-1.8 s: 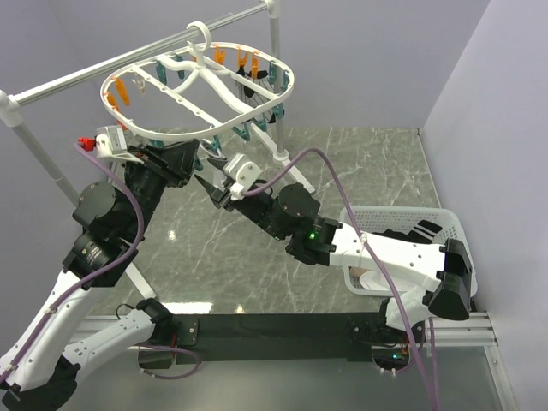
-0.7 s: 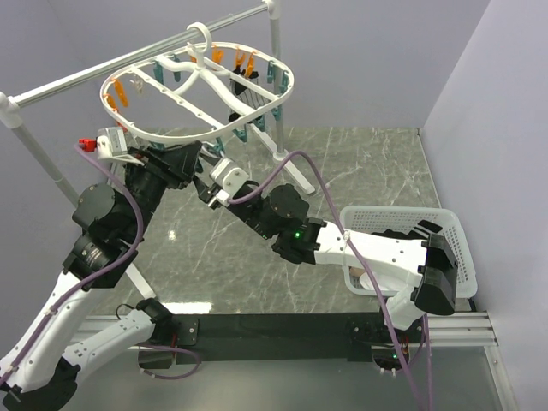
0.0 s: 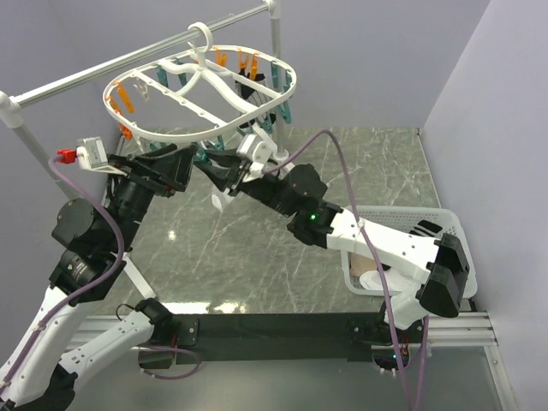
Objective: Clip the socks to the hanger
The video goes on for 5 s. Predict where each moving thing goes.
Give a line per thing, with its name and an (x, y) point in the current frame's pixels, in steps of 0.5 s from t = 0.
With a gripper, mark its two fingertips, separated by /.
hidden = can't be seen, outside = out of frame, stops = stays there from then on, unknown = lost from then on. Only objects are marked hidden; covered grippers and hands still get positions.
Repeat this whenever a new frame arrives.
white sock with black stripes: (220, 182) (233, 182) (228, 182) (232, 183) (235, 179) (235, 177) (234, 176) (233, 177) (232, 178) (231, 181) (228, 180)
white oval clip hanger: (200, 92) (196, 97) (188, 102) (182, 99) (191, 96) (195, 93) (196, 92) (193, 94) (189, 95) (188, 95) (182, 95)
robot's left gripper: (176, 145)/(195, 144) (195, 151)/(213, 155) (203, 150)/(220, 159) (210, 145)/(221, 151) (210, 142)/(219, 149) (208, 139)/(218, 151) (206, 143)/(215, 154) (203, 143)/(212, 156) (200, 145)/(208, 157) (200, 143)/(207, 155) (203, 147)/(206, 152)
robot's right gripper: (194, 161)/(199, 152) (200, 169)/(203, 161) (204, 171)/(205, 164) (209, 169)/(209, 163) (209, 167)/(209, 161) (209, 164)/(208, 158) (208, 167)/(207, 161) (206, 165)/(206, 160) stops

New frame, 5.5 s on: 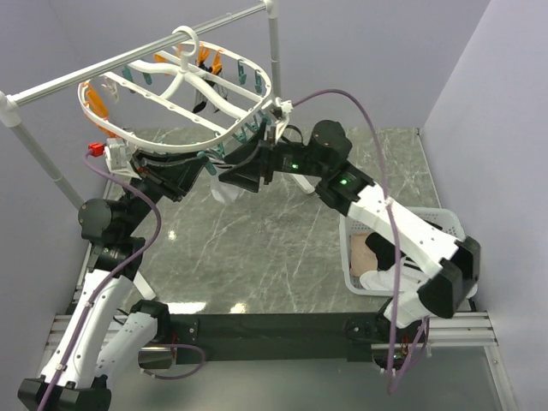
robot's left gripper: (201, 151)/(205, 155) (201, 152)/(205, 156) (202, 154)/(206, 158) (203, 155)/(207, 158) (202, 156)/(206, 159) (200, 157)/(205, 160) (196, 158)/(201, 161) (192, 157)/(197, 160) (188, 157)/(193, 160) stops
robot's right gripper: (219, 175)/(224, 159) (294, 170)/(317, 162) (375, 196)/(400, 209) (405, 219)/(425, 243) (393, 228)/(411, 251) (420, 224)/(430, 252) (418, 237)/(425, 264) (416, 242)/(422, 263) (419, 251)/(419, 251) (423, 225)/(427, 236) (407, 240)/(416, 261)

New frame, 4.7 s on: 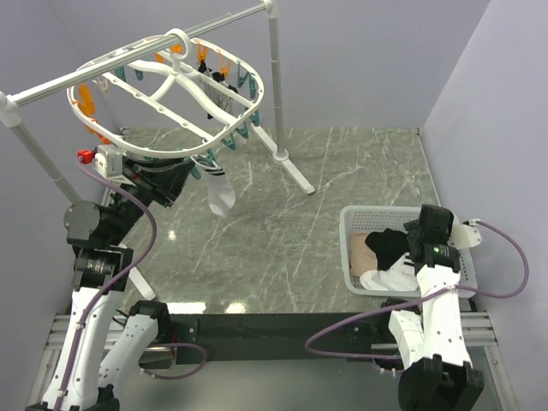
white sock with black stripes: (218, 185) (213, 182) (210, 183) (210, 184) (210, 185) (209, 186) stops
white sock with black stripes: (394, 276) (394, 276) (394, 276) (394, 276) (394, 276) (394, 276) (394, 277) (394, 276) (390, 262) (375, 253) (360, 253)
robot's left gripper: (186, 156)/(191, 159) (181, 154)/(187, 157) (179, 155)/(185, 158) (177, 155)/(183, 158) (177, 156)/(182, 159) (175, 156)/(181, 159) (171, 156)/(177, 159) stops
robot's right gripper: (415, 229)/(423, 252) (400, 249)/(410, 270) (409, 259)/(416, 275) (416, 263)/(416, 263) (415, 231)/(415, 231) (402, 242)/(417, 264) (405, 263)/(415, 282) (409, 269)/(409, 269) (402, 228)/(402, 228) (368, 220)/(368, 220) (343, 232)/(343, 232)

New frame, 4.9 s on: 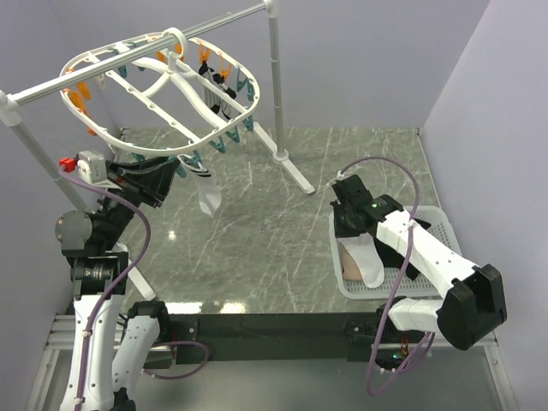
white sock with black stripes: (360, 254) (354, 244) (353, 244) (355, 249) (355, 251) (355, 251) (355, 251) (356, 246) (354, 230) (361, 227) (401, 229)
robot's right gripper: (341, 234)/(341, 234) (345, 212)/(345, 212) (323, 210)/(345, 204) (368, 201)/(390, 210) (358, 231)/(371, 240) (355, 220)/(366, 228) (352, 226)/(360, 231) (356, 220)/(356, 220) (359, 195)/(359, 195) (370, 212)/(370, 212) (433, 216)/(433, 216)

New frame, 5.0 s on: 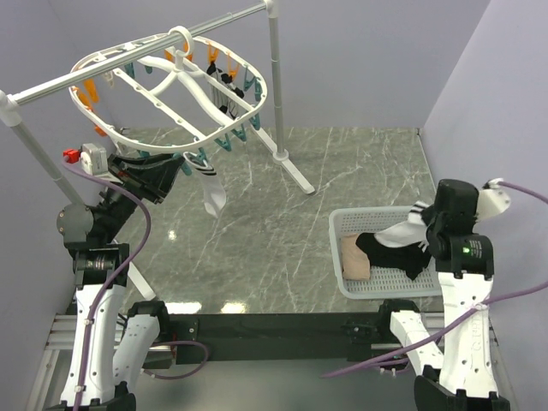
white sock with black stripes: (405, 229) (401, 239) (395, 244) (393, 245) (394, 247) (397, 247) (397, 247) (397, 247) (399, 247) (397, 248) (392, 248)
robot's right gripper: (438, 213)/(438, 213) (420, 222)/(420, 222) (370, 235)/(375, 246) (363, 208)/(387, 218) (354, 237)/(374, 215) (370, 269)/(380, 241) (368, 260)/(376, 236) (367, 261)/(373, 240) (365, 254)/(367, 244) (362, 243)/(362, 243) (355, 238)/(355, 238)

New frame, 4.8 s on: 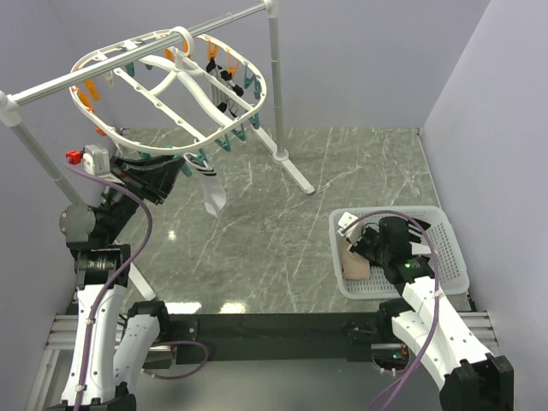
white sock with black stripes: (211, 184) (210, 184) (210, 184) (210, 183) (210, 183) (211, 182) (215, 179) (218, 178) stops
white sock with black stripes: (392, 247) (392, 249) (391, 250) (390, 250) (383, 250) (370, 244) (335, 228) (275, 224) (225, 216) (224, 206) (223, 199)
white oval clip hanger: (168, 92) (168, 92) (168, 92) (168, 92) (168, 91) (171, 89) (180, 85) (183, 89) (179, 91) (179, 93) (176, 95)
robot's left gripper: (176, 154)/(181, 157) (176, 154)/(181, 156) (176, 154)/(180, 156) (175, 154)/(180, 156) (175, 154)/(180, 156) (176, 153)/(181, 155) (182, 148)/(186, 150) (185, 149)/(189, 151) (191, 152)/(195, 154) stops
robot's right gripper: (356, 238)/(356, 238) (354, 243)/(354, 243) (349, 254)/(353, 247) (345, 250)/(350, 241) (348, 239)/(348, 239) (350, 228)/(350, 228) (321, 192)/(321, 192) (253, 201)/(253, 201) (216, 194)/(216, 194) (212, 185)/(212, 185) (211, 176)/(211, 176)

